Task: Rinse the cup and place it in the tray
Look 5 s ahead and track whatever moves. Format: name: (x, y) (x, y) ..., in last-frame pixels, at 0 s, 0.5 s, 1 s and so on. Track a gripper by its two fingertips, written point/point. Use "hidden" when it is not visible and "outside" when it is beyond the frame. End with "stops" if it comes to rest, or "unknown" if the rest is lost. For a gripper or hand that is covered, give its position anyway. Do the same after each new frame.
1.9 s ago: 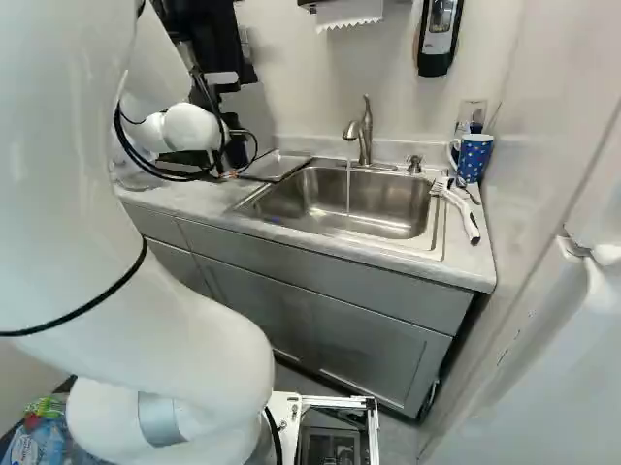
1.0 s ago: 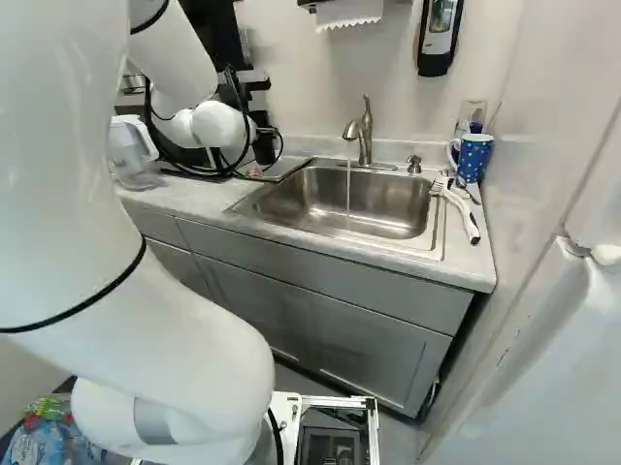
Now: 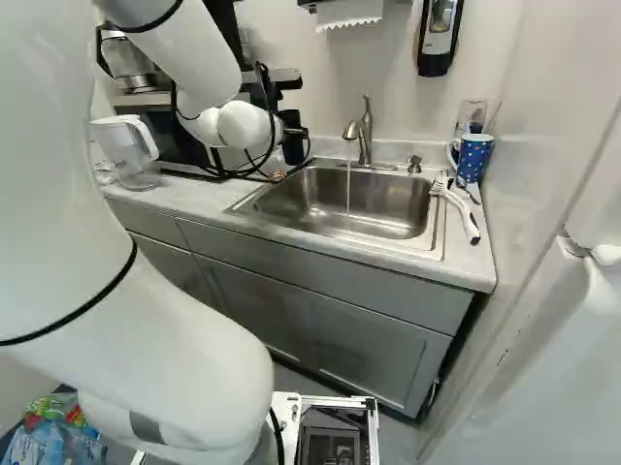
dark plastic cup: (291, 139) (303, 151) (315, 164) (322, 172) (325, 178) (332, 180) (342, 181) (347, 181) stops
black robot gripper: (306, 131)/(280, 128) (318, 144)/(293, 141) (330, 157)/(305, 154) (336, 166)/(311, 162) (338, 172)/(314, 167) (344, 175)/(321, 170) (354, 175)/(331, 171) (360, 175)/(337, 171) stops

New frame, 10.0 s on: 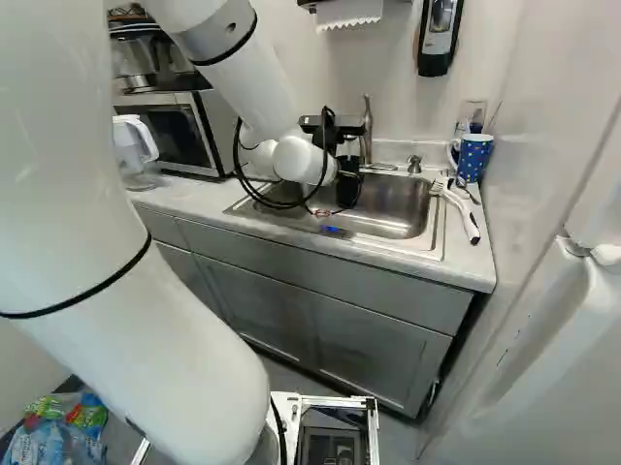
dark plastic cup: (347, 181) (347, 181) (347, 181) (347, 181) (347, 181) (344, 181) (333, 181) (322, 174) (312, 164) (309, 155) (308, 147)
black robot gripper: (360, 175)/(337, 171) (360, 175)/(337, 171) (360, 175)/(337, 171) (360, 175)/(337, 171) (360, 175)/(337, 171) (356, 175)/(333, 171) (345, 175)/(323, 171) (334, 168)/(311, 164) (326, 158)/(301, 154) (323, 148)/(297, 145) (323, 140)/(296, 137)

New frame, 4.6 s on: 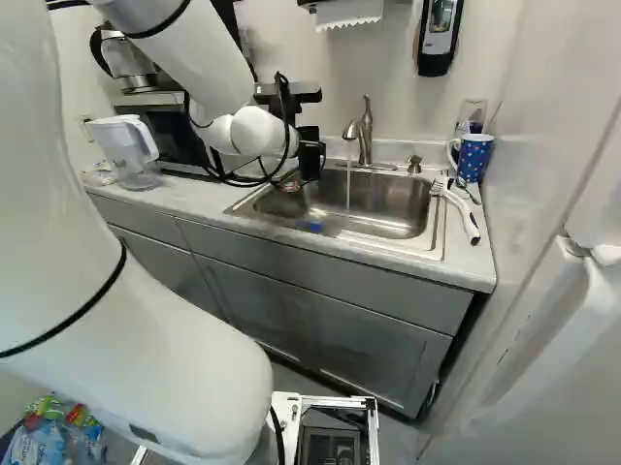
dark plastic cup: (309, 153) (308, 145) (307, 138) (307, 130) (306, 129) (305, 129) (305, 127) (305, 125) (306, 123) stops
black robot gripper: (323, 146)/(297, 143) (322, 138)/(296, 135) (322, 129)/(296, 127) (321, 121)/(295, 119) (321, 126)/(297, 118) (320, 132)/(298, 117) (317, 136)/(301, 114) (313, 139)/(305, 113) (309, 139)/(308, 112) (305, 139)/(310, 112) (302, 137)/(312, 111)

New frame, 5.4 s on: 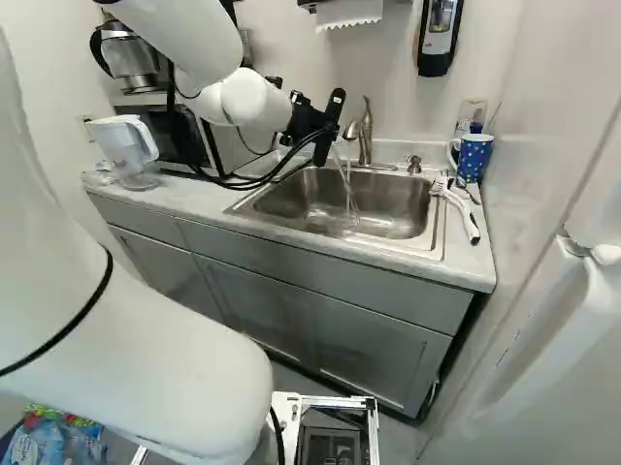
black robot gripper: (300, 135)/(314, 111) (301, 135)/(314, 111) (301, 135)/(314, 111) (303, 136)/(313, 111) (307, 139)/(309, 112) (311, 139)/(306, 113) (315, 138)/(303, 114) (318, 135)/(300, 116) (320, 130)/(298, 117) (321, 125)/(296, 118) (319, 123)/(293, 118)

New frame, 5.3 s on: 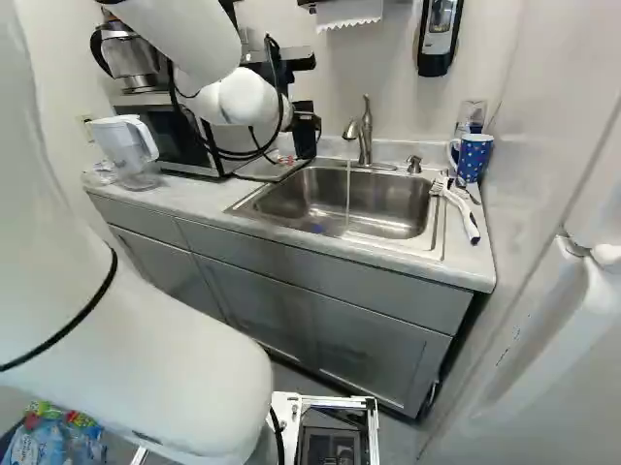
dark plastic cup: (304, 130) (293, 127) (282, 125) (271, 122) (272, 131) (273, 139) (274, 148) stops
black robot gripper: (318, 121)/(292, 118) (307, 118)/(281, 116) (296, 116)/(270, 114) (284, 113)/(259, 111) (285, 122)/(260, 120) (286, 131)/(262, 128) (287, 140)/(263, 138) (293, 140)/(259, 135) (296, 133)/(257, 129) (297, 123)/(257, 119) (297, 113)/(257, 109)

